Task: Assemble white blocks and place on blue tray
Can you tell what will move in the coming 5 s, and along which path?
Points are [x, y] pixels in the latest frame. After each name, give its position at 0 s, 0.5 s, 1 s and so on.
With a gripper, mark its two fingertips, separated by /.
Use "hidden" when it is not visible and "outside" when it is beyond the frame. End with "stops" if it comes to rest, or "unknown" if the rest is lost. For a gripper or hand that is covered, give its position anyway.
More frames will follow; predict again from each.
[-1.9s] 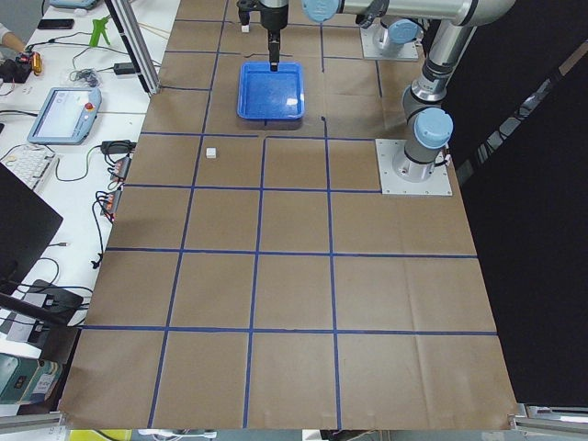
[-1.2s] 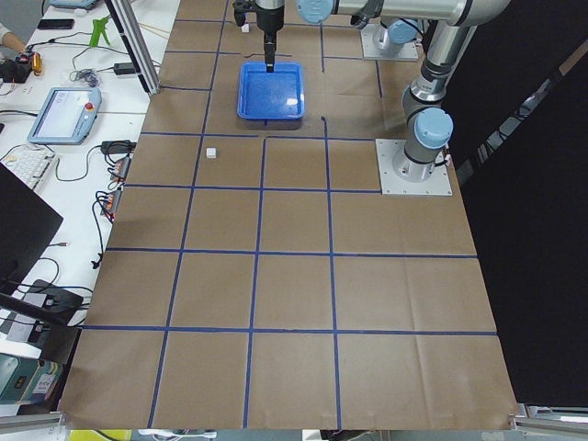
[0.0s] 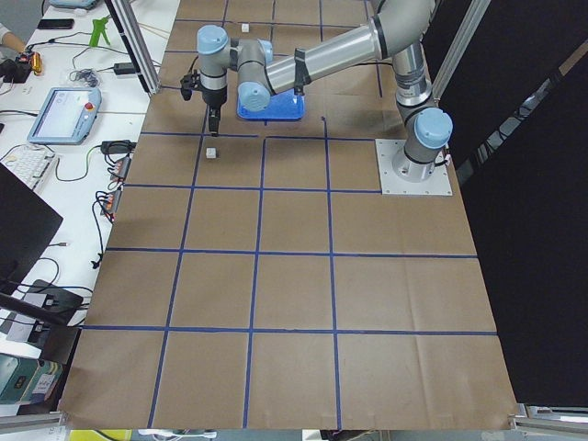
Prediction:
small white block: [211, 152] [211, 152] [211, 152] [212, 150] [213, 143] [215, 135] [224, 123] [251, 98] [265, 90] [268, 94] [272, 97]
small white block: [245, 28] [245, 28] [245, 28] [245, 28] [245, 28] [245, 28] [245, 25] [245, 18] [247, 15] [250, 15] [253, 16]
right gripper: [214, 136]/[216, 122] [201, 151]/[218, 136] [193, 151]/[216, 144] [190, 149]/[215, 148] [197, 142]/[217, 141] [205, 135]/[220, 135] [218, 124]/[229, 124] [247, 99]/[257, 98] [259, 82]/[273, 81] [261, 70]/[281, 68] [263, 58]/[290, 56]
left gripper: outside outside outside [234, 11]/[254, 10] [236, 17]/[253, 16] [238, 22]/[253, 22] [239, 25]/[252, 25] [240, 18]/[251, 18] [242, 16]/[252, 16] [245, 16]/[255, 16] [248, 16]/[258, 16]

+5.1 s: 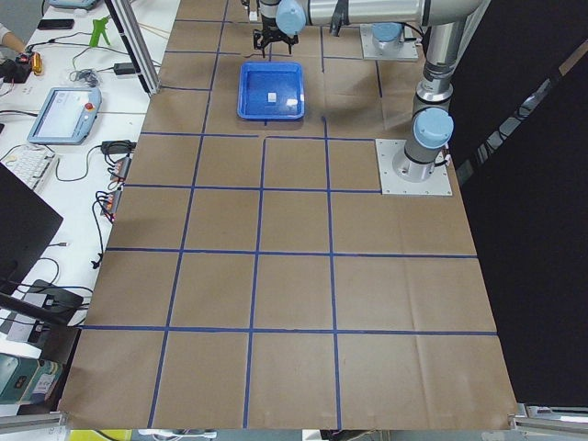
small white block: [254, 16] [254, 38] [254, 60] [260, 70] [266, 79] [272, 89] stops
right gripper: [264, 57]/[290, 54] [269, 66]/[284, 58] [275, 74]/[277, 62] stops
left gripper: [248, 16]/[258, 16] [249, 37]/[259, 37] [249, 59]/[260, 59] [255, 69]/[265, 69] [260, 78]/[271, 78] [266, 87]/[276, 87] stops

